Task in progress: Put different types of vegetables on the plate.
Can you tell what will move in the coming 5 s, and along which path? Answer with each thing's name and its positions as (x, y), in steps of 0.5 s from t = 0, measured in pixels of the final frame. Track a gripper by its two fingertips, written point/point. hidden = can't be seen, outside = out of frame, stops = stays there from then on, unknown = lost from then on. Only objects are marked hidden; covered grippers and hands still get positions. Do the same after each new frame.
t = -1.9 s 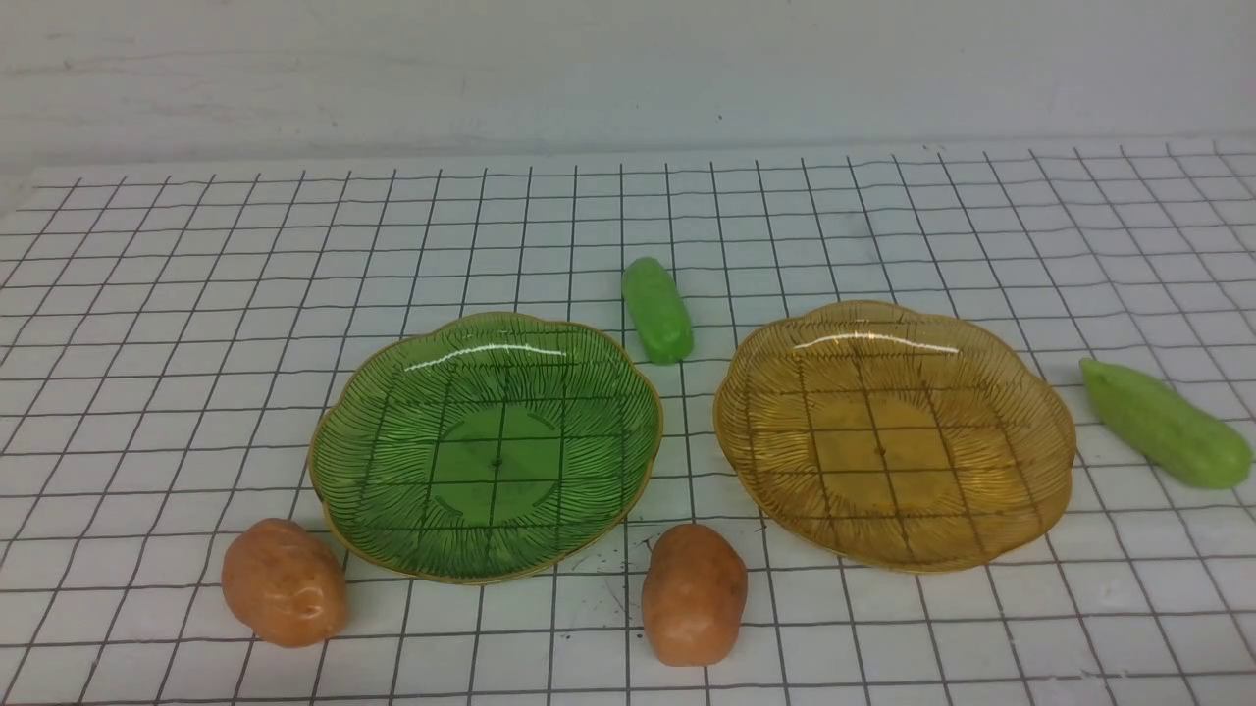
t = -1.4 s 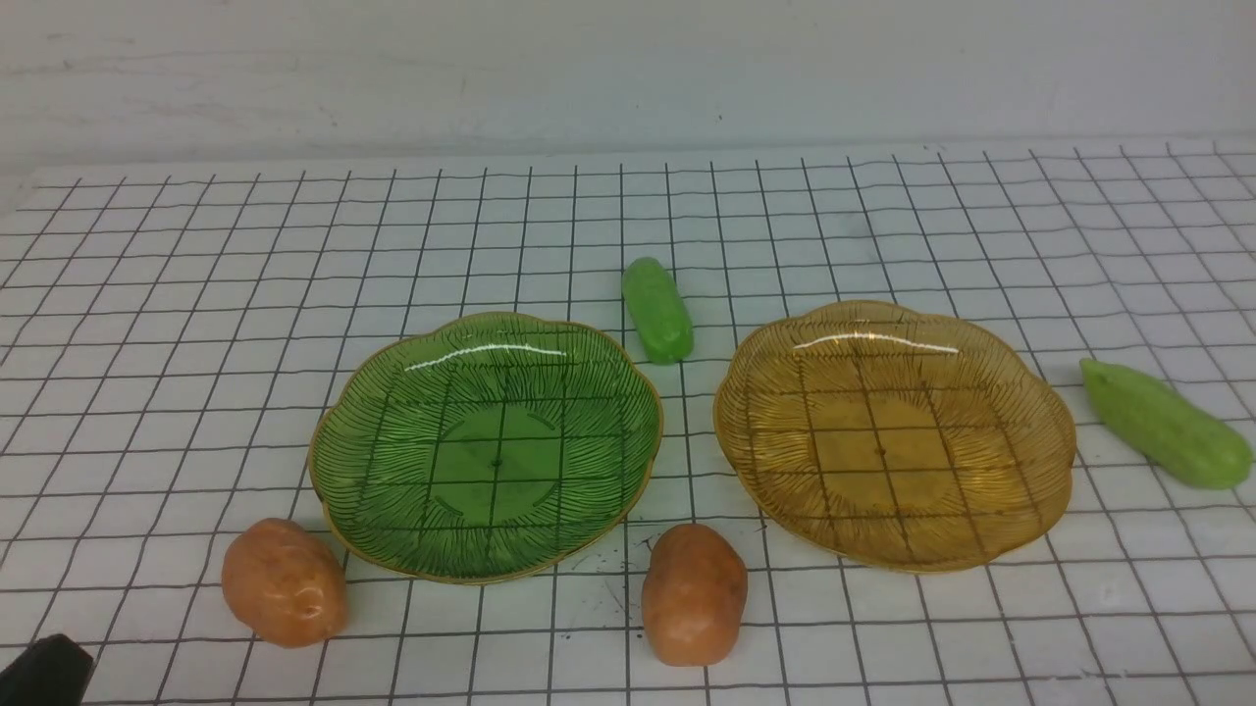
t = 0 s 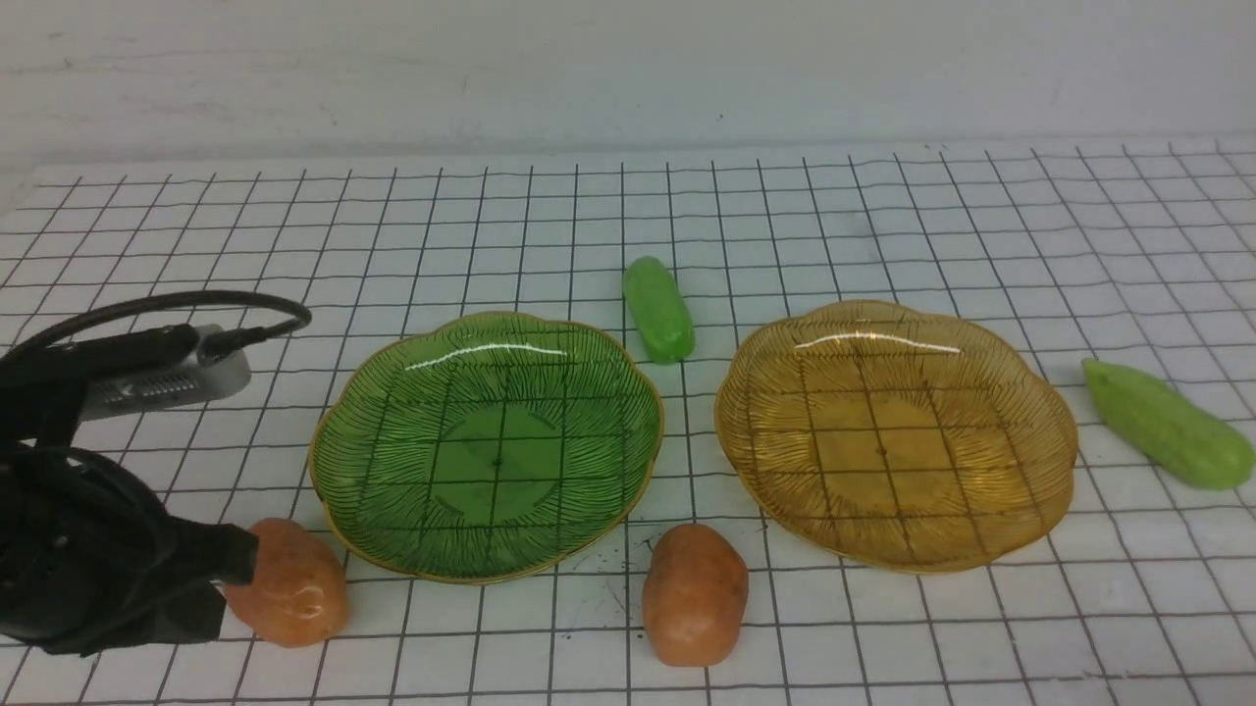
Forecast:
brown potato: (285, 582) (285, 582) (285, 582) (298, 546) (351, 461) (455, 471) (463, 484) stops
brown potato: (695, 594) (695, 594) (695, 594) (695, 594) (695, 594) (695, 594) (695, 594) (658, 534) (622, 474) (594, 444) (577, 461)
robot's left gripper: (210, 622)/(210, 622) (210, 550)/(273, 535) (224, 575)/(314, 539) (216, 577)/(278, 558) (344, 414)/(403, 412) (424, 437)/(483, 439) (417, 462)/(441, 466) (327, 495)/(327, 495) (285, 520)/(285, 520) (283, 514)/(283, 514) (288, 490)/(288, 490)
robot's right gripper: outside outside outside outside (1254, 542)/(1254, 542) (1084, 630)/(1084, 630) (801, 585)/(819, 578) (671, 581)/(754, 573) (674, 588)/(748, 579) (551, 440)/(620, 427) (595, 333)/(668, 303)

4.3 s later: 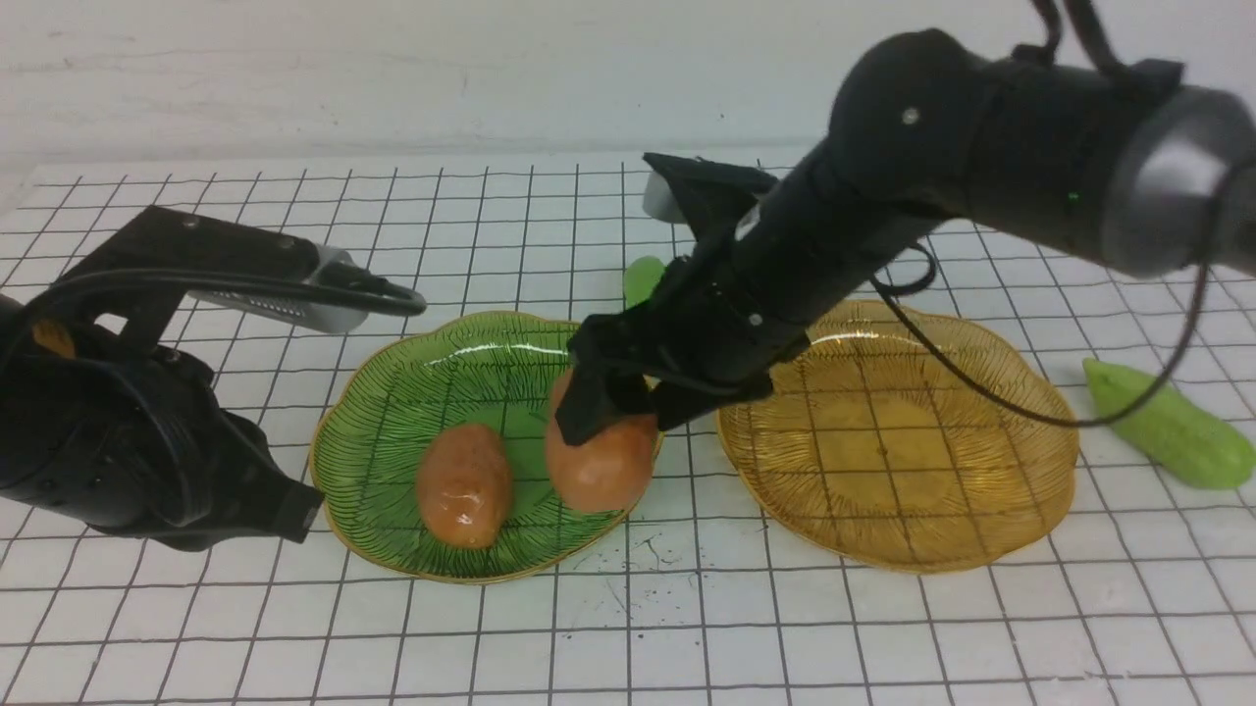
brown potato: (600, 437) (584, 454) (567, 471) (553, 484) stops
small green cucumber: (657, 310) (657, 310) (657, 310) (657, 310) (657, 310) (657, 310) (657, 310) (660, 309) (681, 291) (770, 282) (801, 364)
large green cucumber: (1168, 424) (1168, 424) (1168, 424) (1170, 423) (1180, 411) (1063, 367) (986, 413) (982, 455) stops
robot's left gripper: (285, 512)/(285, 512) (281, 515)/(281, 515) (288, 489)/(288, 489) (288, 491)/(288, 491) (287, 492)/(287, 492) (378, 413)/(378, 413) (614, 262)/(616, 263) (632, 285)/(702, 288) (665, 324)/(705, 329) (699, 249)/(745, 262) (782, 409)/(826, 433)
robot's right gripper: (575, 428)/(650, 418) (546, 442)/(626, 424) (893, 202)/(930, 188) (1139, 352)/(1209, 354) (1136, 437)/(1202, 435) (1027, 284)/(1086, 293) (960, 401)/(1039, 407) (953, 361)/(1035, 370) (964, 347)/(1048, 354) (1033, 214)/(1130, 220) outside

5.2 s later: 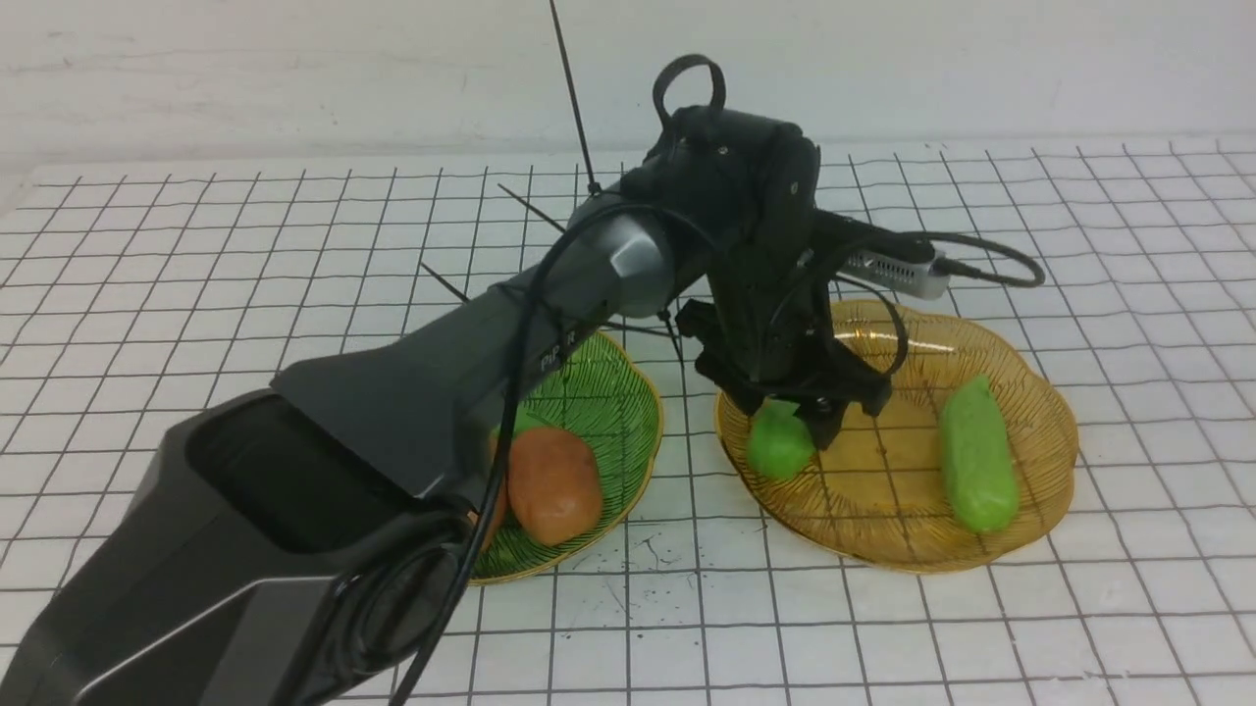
robot's left gripper: (767, 411)/(828, 439) (782, 302)/(796, 308) (503, 279)/(503, 279) (155, 471)/(155, 471) outside outside outside outside stops

